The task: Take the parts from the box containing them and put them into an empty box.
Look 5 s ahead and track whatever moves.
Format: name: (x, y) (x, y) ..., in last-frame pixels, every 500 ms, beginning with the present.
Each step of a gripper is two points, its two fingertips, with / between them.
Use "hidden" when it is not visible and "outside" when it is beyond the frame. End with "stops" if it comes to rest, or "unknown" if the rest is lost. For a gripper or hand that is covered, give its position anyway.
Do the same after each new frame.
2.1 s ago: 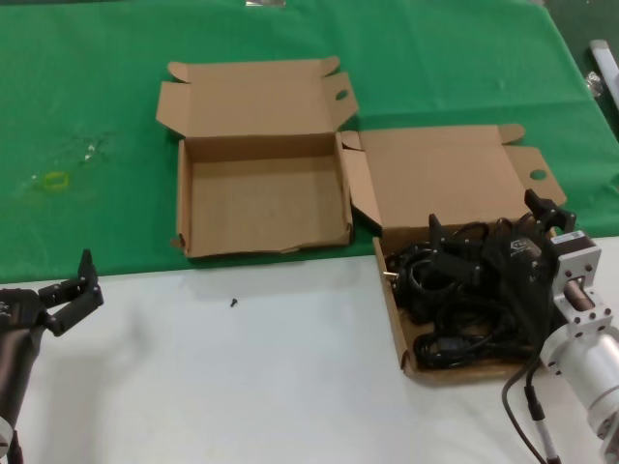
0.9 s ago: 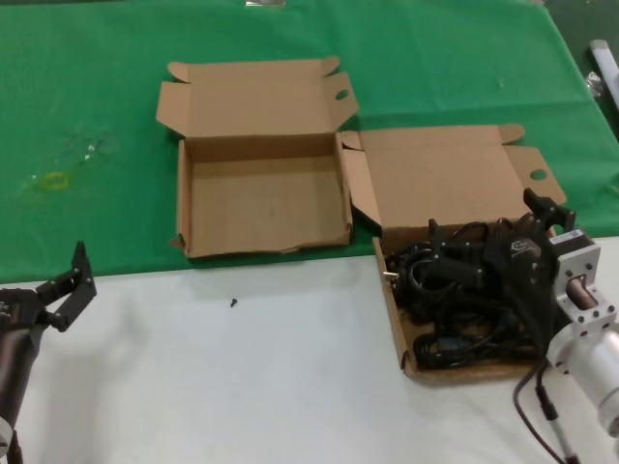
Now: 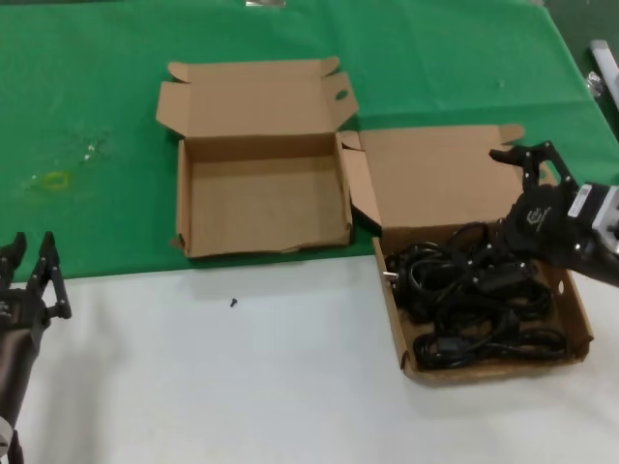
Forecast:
bundled black power cord: (453, 263) (453, 263) (453, 263) (453, 263) (455, 259) (453, 256) (446, 224) (401, 177) (325, 171) (277, 168) (264, 170)
robot's left gripper: (21, 242)/(52, 240) (33, 240)/(42, 240) stops
robot's right gripper: (448, 248)/(495, 158) (485, 303)/(482, 200) (492, 302)/(476, 209) (482, 289)/(468, 207) (477, 269)/(469, 219) (471, 257)/(468, 232) (468, 226)/(467, 211) (418, 180)/(418, 165) (340, 174)/(340, 159) (289, 169)/(288, 155) (280, 172)/(279, 159)

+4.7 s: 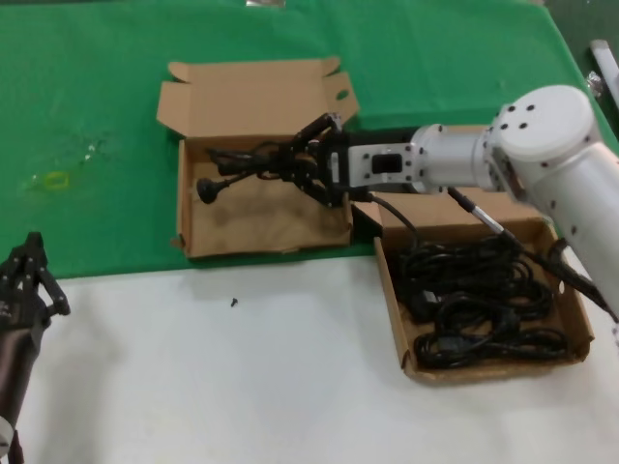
bundled black power cord: (262, 166) (266, 172) (268, 178) stops
robot's left gripper: (34, 240)/(41, 240) (34, 240)/(41, 240) (34, 240)/(41, 240) (34, 240)/(41, 240) (32, 240)/(43, 240) (22, 242)/(52, 240) outside/(71, 244) outside/(83, 249) outside/(87, 252) stops
robot's right gripper: (279, 169)/(278, 155) (280, 171)/(279, 158) (275, 183)/(273, 154) (284, 184)/(284, 129) (292, 197)/(298, 111) (295, 204)/(323, 116) (311, 206)/(362, 128) (344, 209)/(414, 148) (391, 214)/(475, 173) (436, 220)/(527, 196) (436, 220)/(528, 196)

